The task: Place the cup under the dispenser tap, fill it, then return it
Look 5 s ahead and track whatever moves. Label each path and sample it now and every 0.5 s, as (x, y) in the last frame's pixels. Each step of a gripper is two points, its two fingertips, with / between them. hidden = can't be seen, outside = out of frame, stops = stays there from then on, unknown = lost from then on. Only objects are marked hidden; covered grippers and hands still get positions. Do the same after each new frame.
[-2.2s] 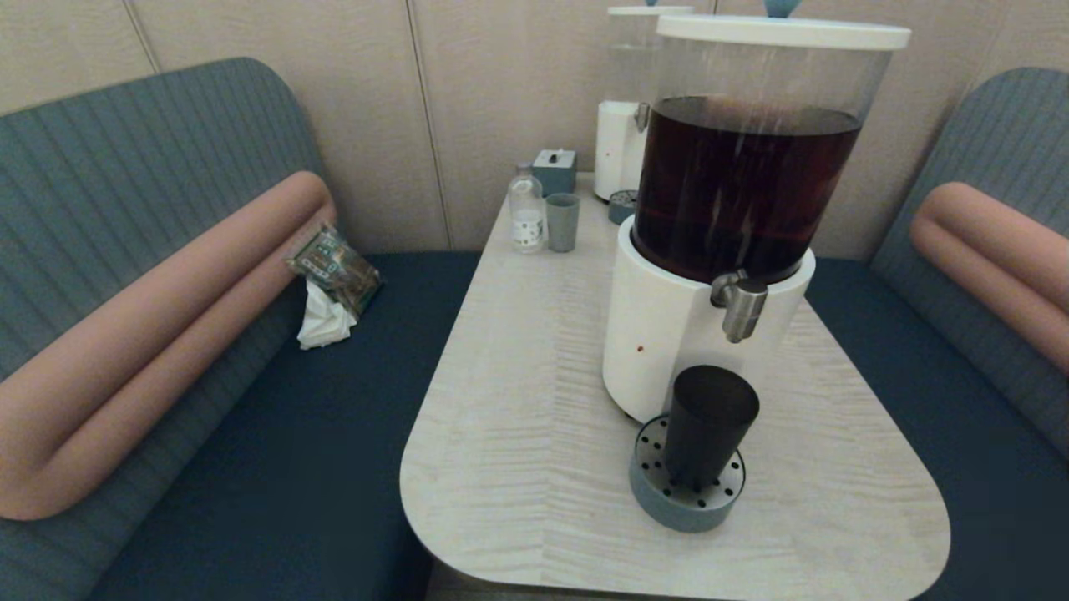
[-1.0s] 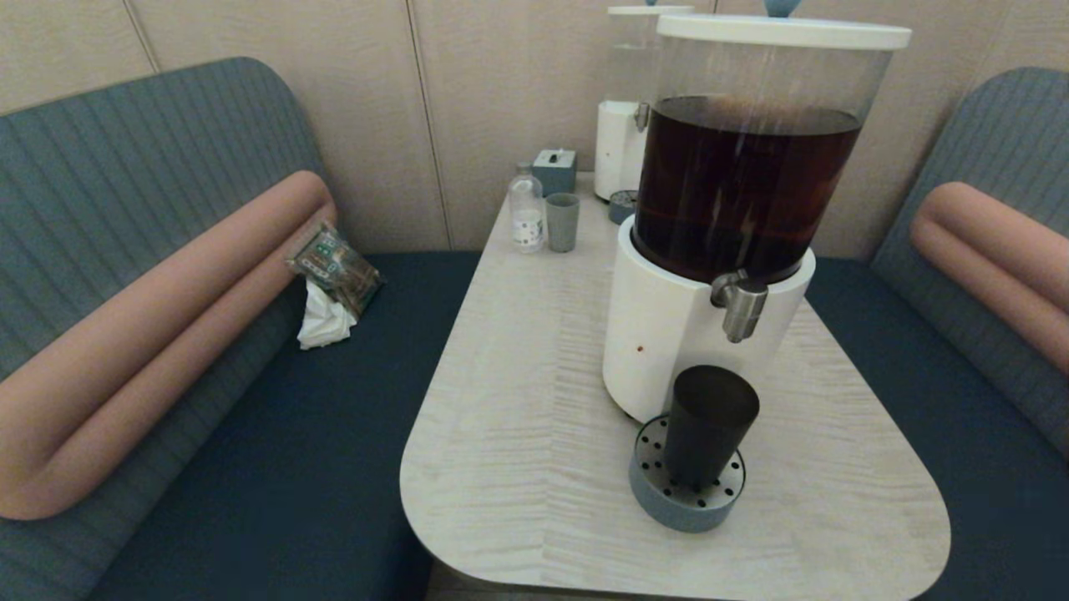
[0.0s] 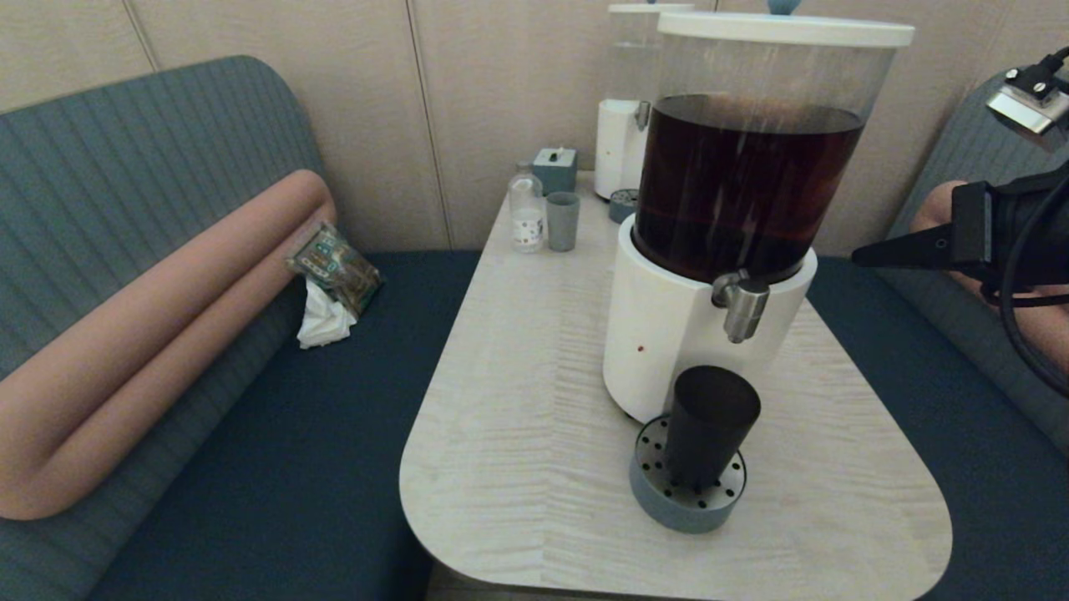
metal tap lever: (743, 277) (743, 277) (743, 277) (742, 277) (737, 278) (726, 279) (719, 280) stops
robot's right gripper: (857, 249)/(859, 249) (800, 254)/(802, 255) (774, 270)/(775, 270) (757, 267)/(758, 267) (742, 270)/(743, 271) (728, 276)/(730, 276) (716, 285)/(717, 285) (717, 298)/(718, 299) (722, 289)/(723, 289) stops

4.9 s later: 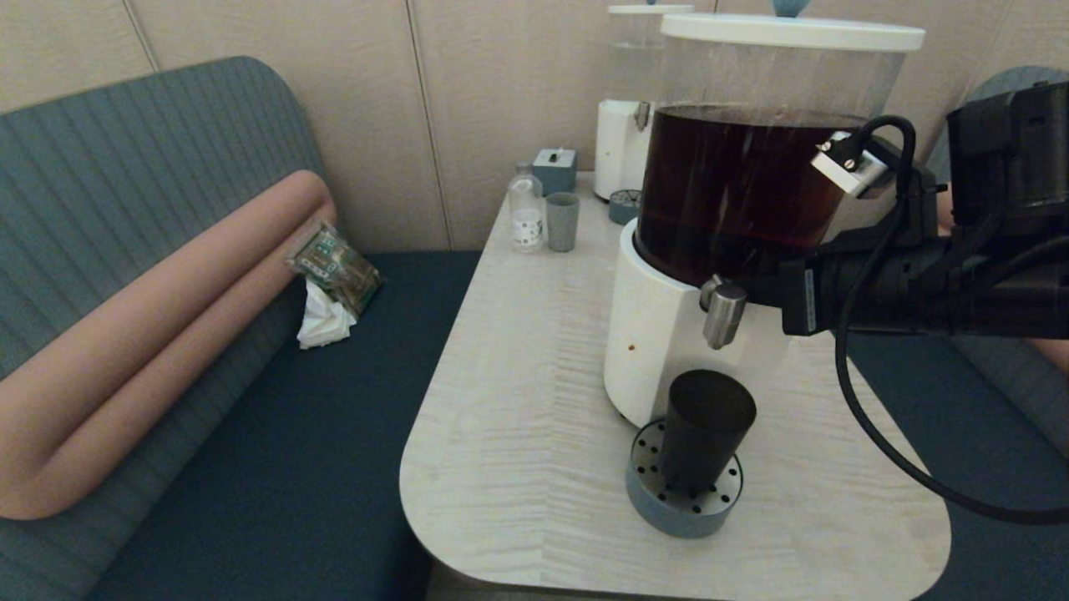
robot's right gripper: (726, 286)/(728, 286) (726, 275)/(727, 274) (727, 279)/(729, 279) (719, 264)/(720, 263) (723, 263)/(724, 262) (744, 259)/(746, 258) (737, 266)/(739, 266) (723, 275)/(725, 275) (716, 262)/(717, 262) (716, 267)/(718, 266) (733, 254)/(735, 253)

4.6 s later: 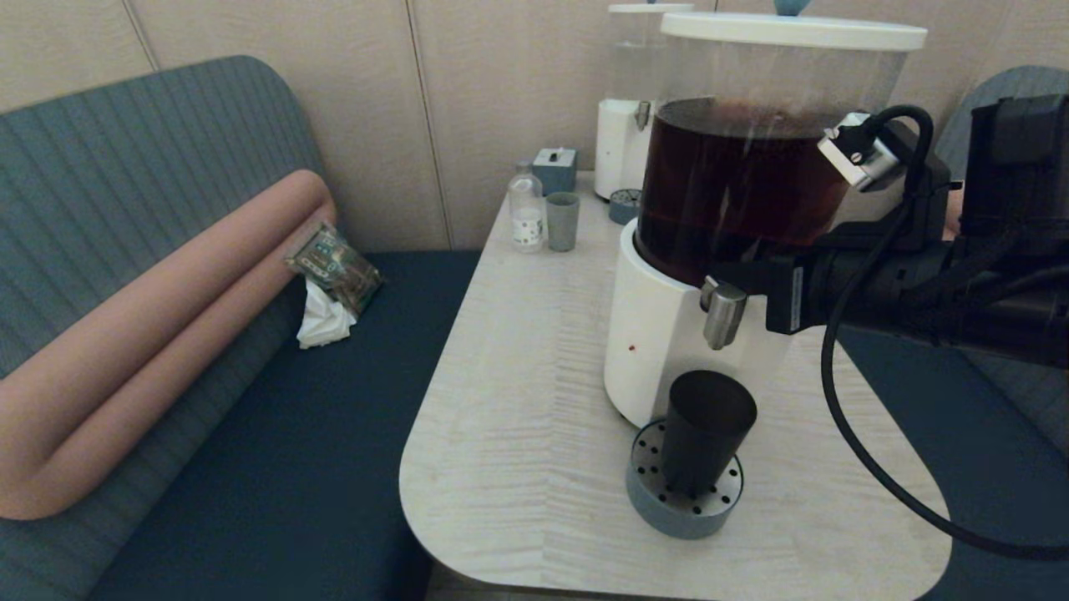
robot's right gripper: (718, 266)/(720, 265) (737, 256)/(739, 255) (753, 279)/(755, 278) (748, 288)/(750, 288) (738, 280)/(739, 280) (732, 278)/(734, 278) (717, 284)/(719, 284) (696, 270)/(698, 270) (699, 277)/(701, 277) (716, 263)/(717, 262) (746, 239)/(747, 239)

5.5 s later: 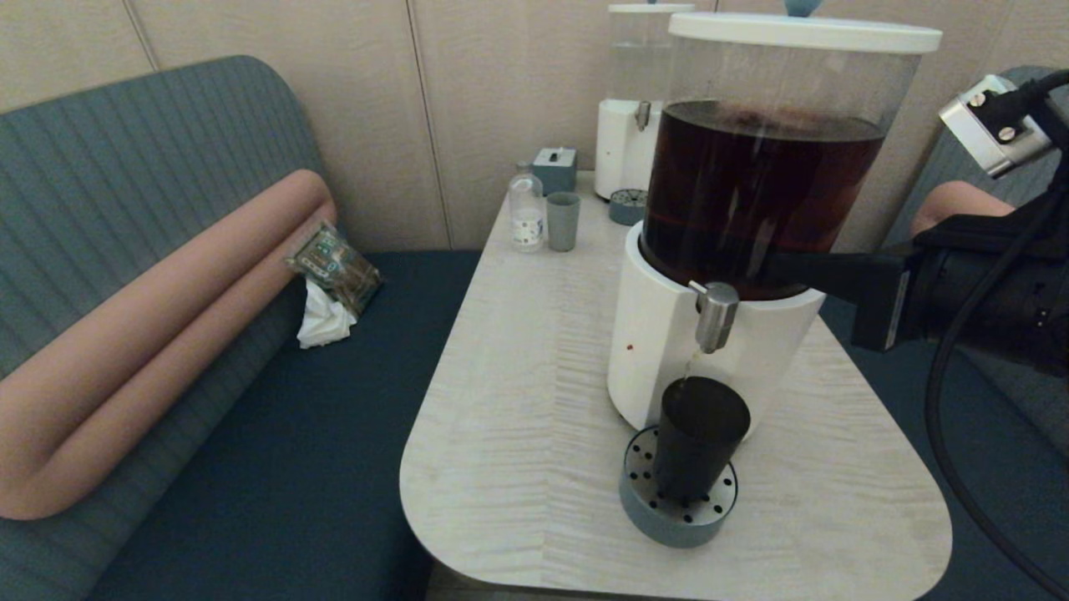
robot's right gripper: (775, 255)/(777, 255) (809, 296)/(811, 295) (896, 334)/(898, 333) (1023, 388)/(1026, 388) outside outside outside outside outside outside outside

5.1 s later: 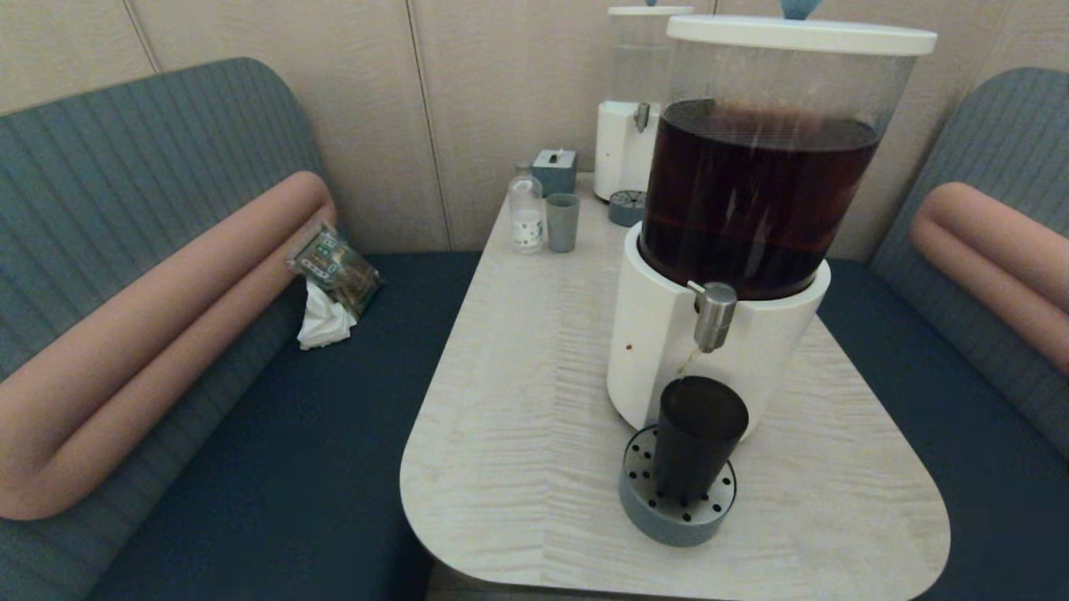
robot's left gripper: outside outside outside (318, 252)/(319, 252) (470, 229)/(471, 230) (562, 238)/(563, 239) (635, 267)/(637, 268) (673, 282)/(674, 283) (690, 288)/(691, 289) (699, 283)/(701, 284) (721, 267)/(722, 268)

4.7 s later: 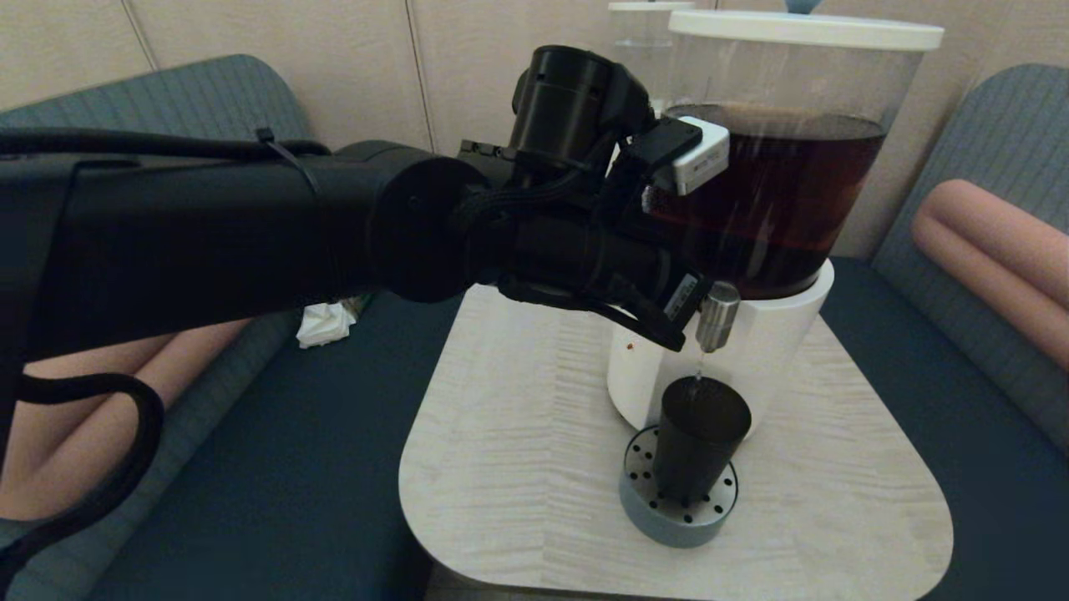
robot's left gripper: (706, 278)/(708, 279) (723, 270)/(725, 271) (717, 262)/(718, 263) (641, 214)/(643, 214) (482, 248)/(484, 248) (424, 350)/(426, 351) (476, 382)/(487, 392) (496, 389)/(536, 446) (520, 414)/(561, 493) (550, 399)/(594, 475) (580, 393)/(629, 467)

